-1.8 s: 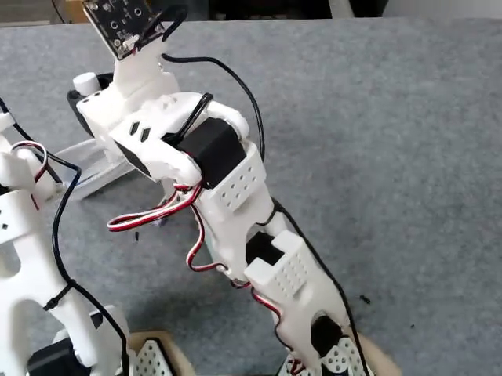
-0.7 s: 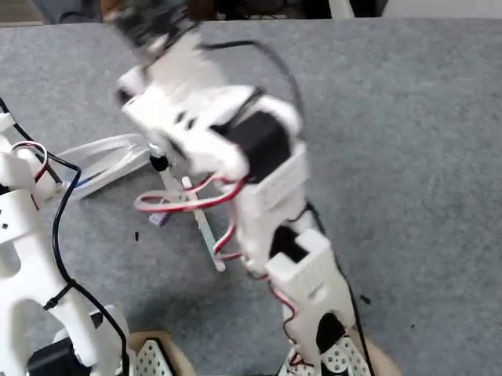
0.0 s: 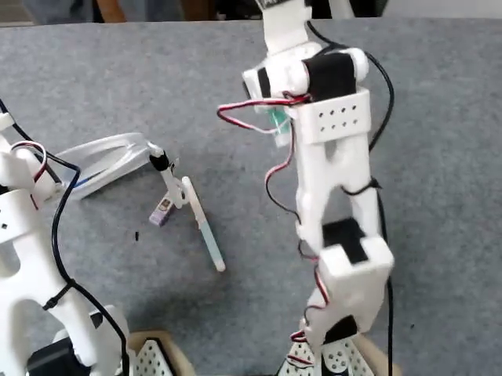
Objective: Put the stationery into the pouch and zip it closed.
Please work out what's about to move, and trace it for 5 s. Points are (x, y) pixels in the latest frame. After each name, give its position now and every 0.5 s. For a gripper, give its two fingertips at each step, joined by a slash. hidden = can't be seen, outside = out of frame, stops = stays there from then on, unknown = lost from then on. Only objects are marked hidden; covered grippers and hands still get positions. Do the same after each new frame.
green and white glue stick: (275, 117) (280, 182) (275, 201) (275, 201) (275, 201) (275, 200) (271, 189) (244, 158) (205, 117) (175, 56) (149, 128)
right gripper: (262, 107)/(282, 101) (266, 170)/(285, 164) (263, 192)/(282, 186) (262, 195)/(289, 186) (265, 206)/(291, 197) (269, 212)/(289, 205) (265, 203)/(284, 196) (243, 176)/(262, 166) (211, 144)/(231, 129) (177, 96)/(203, 81) (161, 161)/(181, 143)

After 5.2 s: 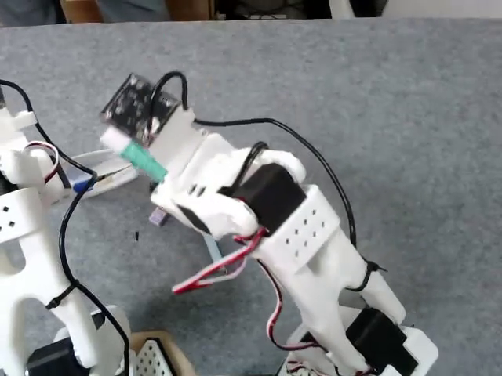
clear zip pouch: (108, 172) (122, 177) (136, 179) (139, 177) (146, 174) (154, 170) (158, 167) (160, 165) stops
green and white glue stick: (139, 157) (147, 190) (160, 210) (172, 199) (170, 202) (166, 211) (166, 210) (176, 194) (176, 192) hidden hidden
left gripper: (63, 193)/(69, 188) (77, 193)/(84, 190) (91, 201)/(98, 199) (93, 204)/(100, 202) (100, 208)/(107, 207) (108, 211)/(115, 210) (113, 212)/(120, 212) (115, 213)/(122, 213) (118, 214)/(125, 214) stops
right gripper: (155, 187)/(172, 168) (167, 217)/(181, 197) (174, 230)/(185, 212) (182, 218)/(194, 200) (178, 220)/(191, 203) (175, 229)/(187, 212) (174, 227)/(186, 211) (181, 210)/(194, 195) (179, 207)/(192, 193) (179, 206)/(192, 193) (198, 186)/(211, 174)

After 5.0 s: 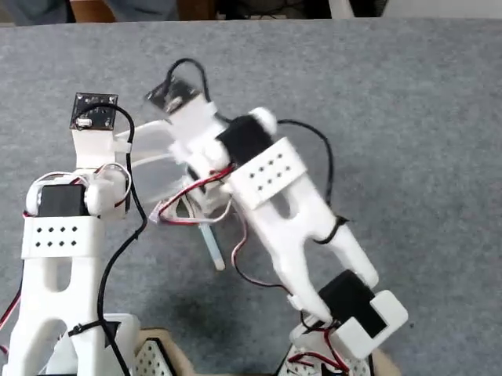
clear zip pouch: (162, 162) (162, 163) (160, 164) (159, 165) (155, 166) (145, 167) (136, 164) (107, 163) (94, 164) stops
green and white glue stick: hidden hidden hidden hidden (226, 225) (255, 223) (267, 222) stops
left gripper: (120, 211)/(127, 211) (120, 211)/(127, 211) (118, 212)/(125, 212) (115, 212)/(122, 212) (110, 209)/(117, 208) (100, 200)/(107, 199) (90, 189)/(97, 187) (58, 185)/(65, 181) (47, 188)/(53, 183) stops
right gripper: (198, 186)/(211, 174) (174, 219)/(187, 204) (176, 207)/(190, 194) (179, 202)/(197, 187) (195, 195)/(217, 178) (226, 179)/(249, 166) (236, 175)/(260, 163) (212, 178)/(235, 165) (189, 185)/(210, 172) (170, 176)/(192, 163) (164, 182)/(189, 169)

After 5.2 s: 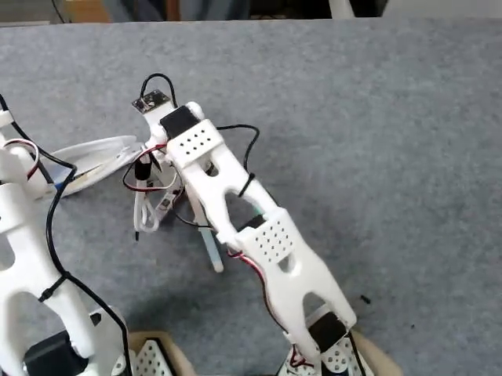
clear zip pouch: (93, 164) (93, 164) (93, 164) (93, 164) (93, 164) (93, 166) (94, 168) (95, 168) (96, 168) (98, 166) (108, 160)
pink and blue pen: (202, 224) (202, 224) (206, 223) (206, 224) (217, 220) (191, 178) (165, 136) (140, 108) (118, 101) (104, 95) (112, 94)
small purple eraser: (167, 203) (168, 204) (184, 211) stops
left gripper: (46, 188)/(53, 183) (46, 188)/(53, 183) (46, 188)/(53, 183) (46, 188)/(53, 183) (46, 188)/(53, 183) (47, 191)/(54, 186) (49, 193)/(55, 189) (50, 194)/(56, 190) (50, 193)/(57, 188) (53, 189)/(59, 184) (66, 181)/(72, 176)
right gripper: (162, 186)/(189, 174) (167, 187)/(189, 175) (180, 189)/(199, 179) (185, 191)/(202, 182) (193, 190)/(203, 183) (165, 144)/(179, 135) (137, 99)/(155, 87) (112, 69)/(132, 55) (90, 60)/(110, 47) (76, 54)/(97, 41) (88, 49)/(108, 37)

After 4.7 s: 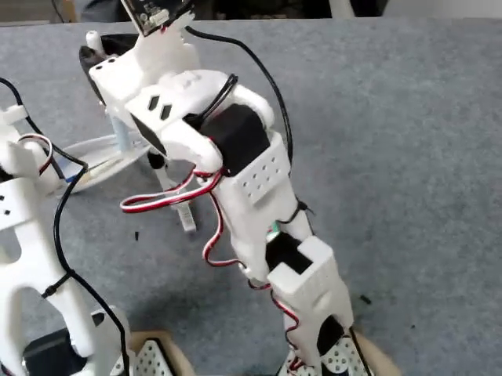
clear zip pouch: (102, 162) (111, 159) (115, 161) (106, 160) (97, 160) (89, 159) (82, 158) (74, 157) (74, 157) (75, 159) (77, 168)
pink and blue pen: (110, 94) (114, 94) (125, 115) (111, 132) (97, 149) (82, 165) hidden hidden hidden hidden hidden
small purple eraser: (184, 211) (184, 211) (184, 211) (184, 211) (184, 211) (184, 211) (184, 211) (184, 211) (187, 210) (192, 199) (210, 147)
left gripper: (57, 183)/(64, 178) (72, 179)/(78, 175) (72, 179)/(78, 175) (63, 178)/(69, 173) (53, 177)/(59, 172) (44, 175)/(49, 170) (36, 175)/(41, 170) (27, 175)/(33, 169) (27, 175)/(33, 169) (28, 176)/(34, 171) (32, 185)/(38, 179)
right gripper: (85, 55)/(105, 42) (89, 45)/(110, 33) (120, 70)/(140, 63) (151, 82)/(172, 73) (182, 93)/(204, 83) (213, 104)/(236, 92) (189, 153)/(212, 139) (165, 202)/(187, 186) (171, 203)/(189, 192) (179, 193)/(193, 184) (195, 133)/(209, 126)

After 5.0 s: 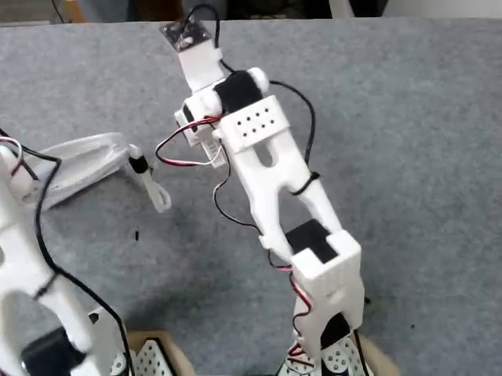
clear zip pouch: (77, 168) (108, 169) (127, 180) (124, 171) (122, 167) (121, 166) (119, 166) (118, 164) (121, 164) stops
pink and blue pen: hidden (106, 173) (124, 186) hidden hidden hidden hidden hidden hidden hidden hidden
small purple eraser: (210, 147) (217, 128) (168, 91) (138, 101) (127, 111) (137, 119) (121, 146) (129, 155) hidden hidden hidden
left gripper: (32, 185)/(38, 179) (62, 192)/(68, 187) (81, 194)/(88, 191) (77, 183)/(83, 180) (74, 177)/(80, 173) (74, 176)/(80, 172) (73, 176)/(79, 172) (71, 174)/(77, 170) (74, 178)/(80, 174) (76, 182)/(83, 178) (78, 184)/(85, 180)
right gripper: (195, 133)/(209, 126) (197, 114)/(211, 106) (148, 92)/(167, 78) (119, 101)/(140, 88) (109, 113)/(129, 100) (119, 122)/(138, 108) (102, 149)/(121, 133) (111, 161)/(129, 146) (114, 165)/(133, 149) (118, 169)/(136, 152) (119, 172)/(141, 152)

